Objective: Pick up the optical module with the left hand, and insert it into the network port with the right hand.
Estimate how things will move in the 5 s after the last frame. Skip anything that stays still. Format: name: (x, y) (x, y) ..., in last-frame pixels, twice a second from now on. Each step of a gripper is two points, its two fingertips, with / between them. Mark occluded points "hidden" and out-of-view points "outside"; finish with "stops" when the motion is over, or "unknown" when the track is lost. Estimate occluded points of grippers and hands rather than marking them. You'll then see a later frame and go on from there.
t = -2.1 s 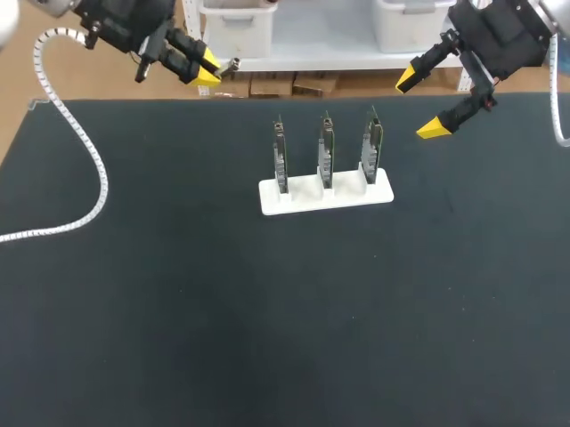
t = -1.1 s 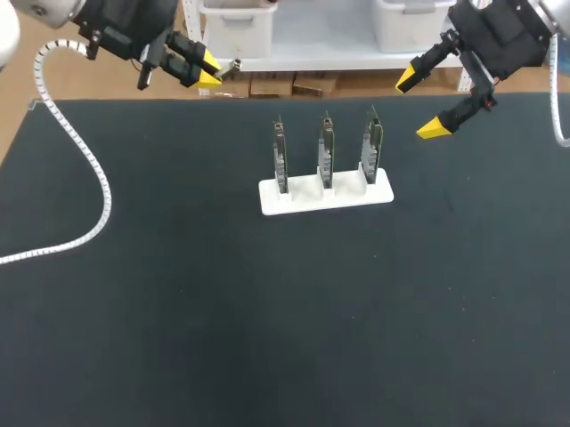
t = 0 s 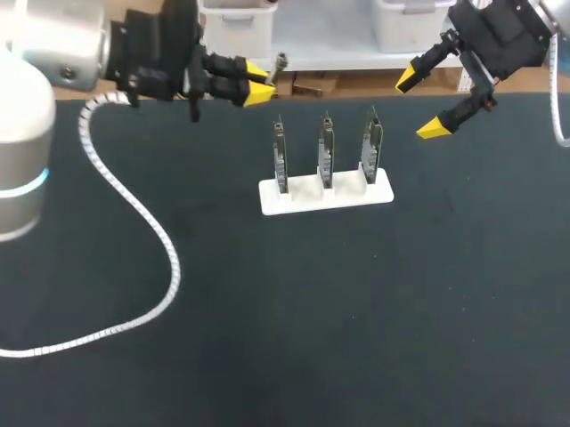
silver optical module: (276, 71) (304, 85) (316, 86) (322, 82) (333, 72) (361, 64) (375, 65) (378, 70) (383, 71) (390, 68) (391, 73)
robot's left gripper: (269, 84)/(271, 91) (307, 100)/(307, 106) (310, 97)/(311, 104) (311, 97)/(311, 103) (319, 87)/(320, 93) (357, 74)/(359, 81) (373, 78)/(375, 84) (375, 86)/(377, 91) (375, 87)/(377, 92) (387, 81)/(389, 86) (388, 89)/(391, 94)

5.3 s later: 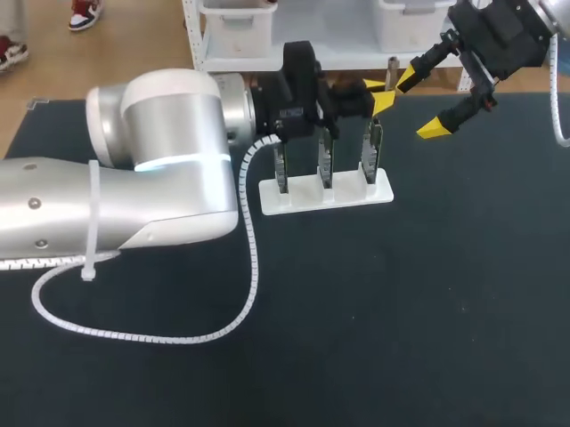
robot's left gripper: (387, 91)/(390, 96) (387, 91)/(390, 95) (386, 85)/(389, 90) (381, 88)/(384, 92) (381, 90)/(384, 95) (390, 89)/(393, 94) (391, 87)/(394, 92) (387, 82)/(390, 87) (390, 80)/(393, 85) (390, 80)/(393, 85) (382, 81)/(385, 86)
robot's right gripper: (419, 132)/(400, 90) (420, 132)/(400, 90) (420, 132)/(400, 90) (420, 132)/(400, 90) (420, 132)/(400, 90) (419, 132)/(400, 90) (420, 132)/(400, 90) (419, 132)/(400, 90) (420, 131)/(400, 89) (429, 109)/(408, 66) (431, 104)/(410, 59)

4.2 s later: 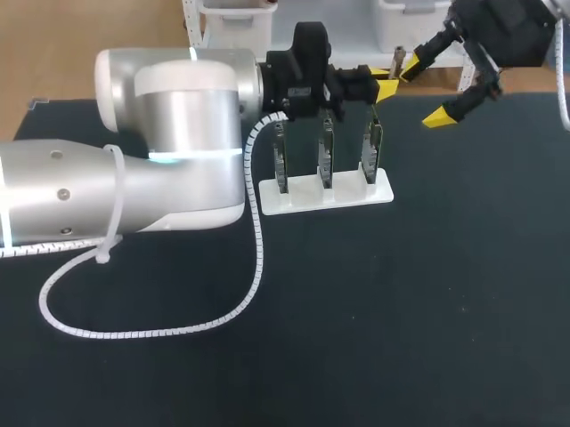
silver optical module: (395, 66) (392, 69) (390, 72) stops
robot's left gripper: (390, 80)/(393, 84) (387, 81)/(390, 85) (381, 85)/(384, 89) (381, 86)/(384, 90) (380, 88)/(383, 92) stops
robot's right gripper: (425, 122)/(404, 79) (431, 105)/(410, 60) (427, 99)/(406, 53) (407, 86)/(384, 37) (417, 86)/(396, 34) (408, 101)/(386, 51) (402, 93)/(380, 44) (393, 89)/(375, 40) (399, 93)/(383, 47) (400, 98)/(385, 52) (400, 100)/(383, 54)

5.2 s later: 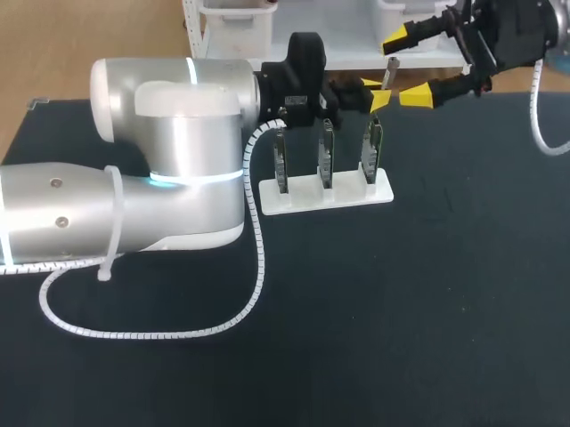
robot's right gripper: (399, 96)/(383, 50) (411, 105)/(396, 59) (409, 102)/(393, 56) (418, 83)/(402, 37) (414, 88)/(392, 49) (406, 86)/(384, 45) (407, 84)/(387, 43) (398, 83)/(377, 44) (394, 84)/(372, 46) stops

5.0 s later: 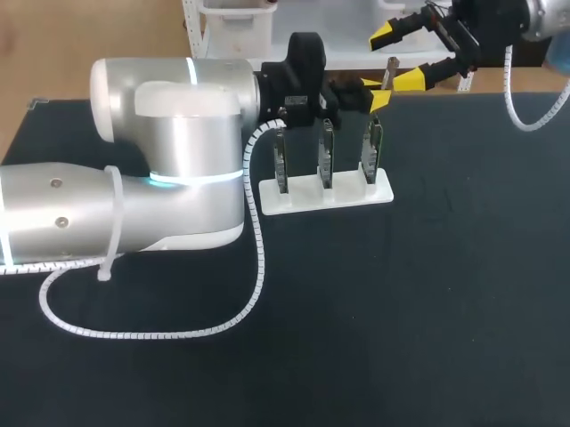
robot's left gripper: (382, 91)/(385, 95) (382, 91)/(385, 95) (382, 91)/(385, 95) (382, 91)/(385, 95) (374, 81)/(394, 106) (363, 79)/(385, 111) (331, 72)/(348, 103) (313, 73)/(326, 102) (313, 73)/(327, 102) (325, 74)/(335, 106) (316, 78)/(327, 111)
robot's right gripper: (392, 82)/(370, 46) (392, 82)/(370, 46) (385, 71)/(377, 56) (383, 67)/(379, 61) stops

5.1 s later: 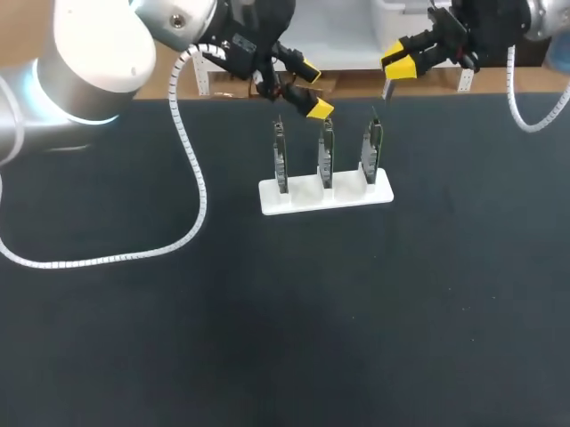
silver optical module: (391, 81) (388, 91) (385, 102) (382, 105) (380, 104) (378, 103) (376, 105) (376, 106) (376, 104) (374, 102) (374, 99)
robot's right gripper: (385, 71)/(381, 65) (377, 81)/(373, 77) (380, 98)/(376, 93) (376, 99)/(372, 94) (376, 96)/(372, 92) (373, 96)/(369, 92) (370, 99)/(366, 95) stops

